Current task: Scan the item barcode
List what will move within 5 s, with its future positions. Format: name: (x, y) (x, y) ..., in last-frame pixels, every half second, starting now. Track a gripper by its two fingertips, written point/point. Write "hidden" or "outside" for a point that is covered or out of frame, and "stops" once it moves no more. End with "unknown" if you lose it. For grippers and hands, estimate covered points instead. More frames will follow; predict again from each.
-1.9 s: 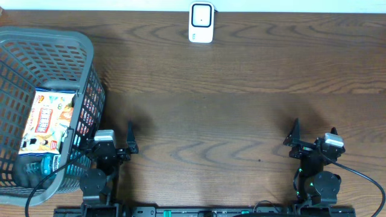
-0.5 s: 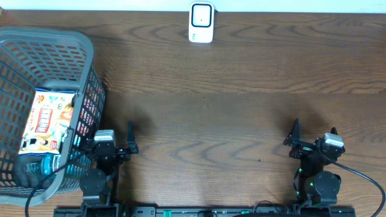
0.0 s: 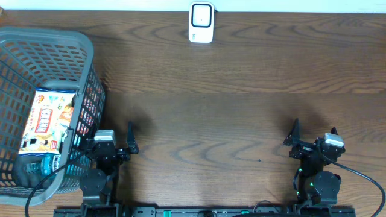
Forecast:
robot's left gripper: (96, 125)/(128, 123) (96, 125)/(128, 123) (96, 125)/(128, 123) (95, 125)/(128, 122) (92, 115)/(124, 113) (108, 82)/(140, 88) (125, 80)/(153, 93) (125, 58)/(151, 64) (128, 56)/(153, 61) (119, 37)/(141, 32) (73, 24)/(95, 11)

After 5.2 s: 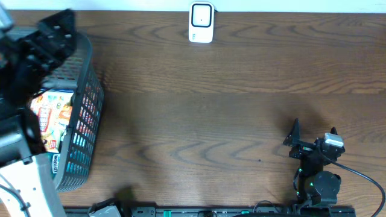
blue Listerine mouthwash bottle: (52, 163) (52, 163) (52, 163) hidden hidden hidden hidden (42, 135) (32, 124) (21, 92) (78, 62)
pale yellow packet with red label: (46, 121) (46, 121) (46, 121) (46, 121) (46, 122) (47, 122) (48, 114) (47, 108) (49, 115) (48, 117) (47, 118)
robot's left gripper: (40, 36)/(60, 15) (9, 117)/(23, 82) (37, 161)/(47, 128) (55, 176)/(61, 147) (66, 178)/(66, 150) (64, 176)/(64, 157) (58, 159)/(58, 138) (36, 147)/(36, 125) (29, 142)/(28, 119) (12, 101)/(4, 81) (84, 57)/(80, 40)

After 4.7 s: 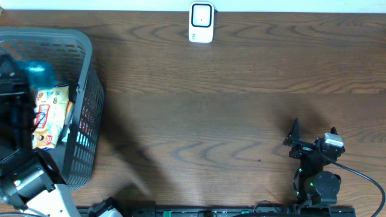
blue Listerine mouthwash bottle: (19, 74) (118, 54) (171, 70) (175, 75) (179, 80) (190, 88) (195, 99) (200, 111) (206, 122) stops
robot's left gripper: (19, 74)/(10, 56) (122, 57)/(124, 41) (169, 74)/(179, 62) (176, 79)/(187, 68) (175, 84)/(186, 72) (186, 93)/(201, 85) (194, 116)/(211, 114) (188, 117)/(214, 117) (113, 57)/(149, 46) (38, 139)/(30, 102) (50, 133)/(36, 105)

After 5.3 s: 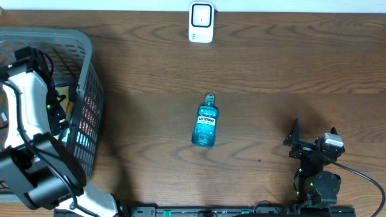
pale yellow packet with red label: (46, 119) (46, 119) (46, 119) (40, 117) (33, 115) (32, 90) (33, 48) (166, 71) (223, 97) (229, 118) (229, 118)
robot's left gripper: (56, 134)/(43, 109) (57, 131)/(40, 108) (62, 134)/(44, 112) (60, 135)/(42, 114) (37, 126)/(37, 125) (25, 101)/(24, 100) (1, 62)/(0, 60) (183, 54)/(184, 54) (232, 94)/(233, 95) (229, 96)/(249, 112) (243, 84)/(251, 90)

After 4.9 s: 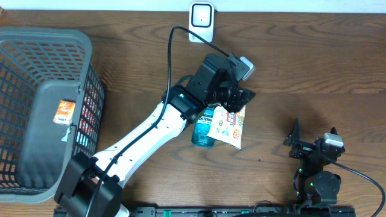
blue Listerine mouthwash bottle: (206, 122) (206, 122) (204, 122) (198, 126) (196, 127) (192, 135) (191, 137) (191, 139) stops
pale yellow packet with red label: (229, 118) (229, 118) (227, 115) (221, 117) (220, 118) (221, 125) (221, 127) (221, 126) stops
robot's left gripper: (239, 81)/(254, 93) (251, 86)/(254, 88) (241, 96)/(241, 96) (222, 105)/(223, 105) (214, 71)/(220, 70) (207, 111)/(211, 111) (209, 104)/(213, 104) (198, 116)/(200, 116) (189, 119)/(206, 119) (164, 50)/(198, 46) (29, 93)/(49, 61)

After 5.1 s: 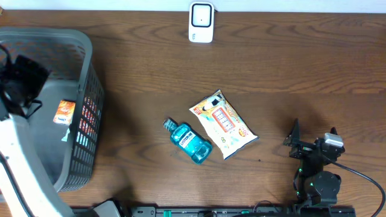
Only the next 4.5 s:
small orange packet: (65, 113) (65, 113) (63, 112) (66, 112) (62, 110) (59, 108) stops
robot's left gripper: (23, 104)/(39, 71) (43, 124)/(55, 95) (55, 127)/(66, 102) (69, 123)/(81, 99) (70, 121)/(78, 105) (42, 109)/(49, 91) (18, 114)/(33, 79) (38, 116)/(60, 95) (38, 116)/(60, 97) (56, 111)/(67, 100)

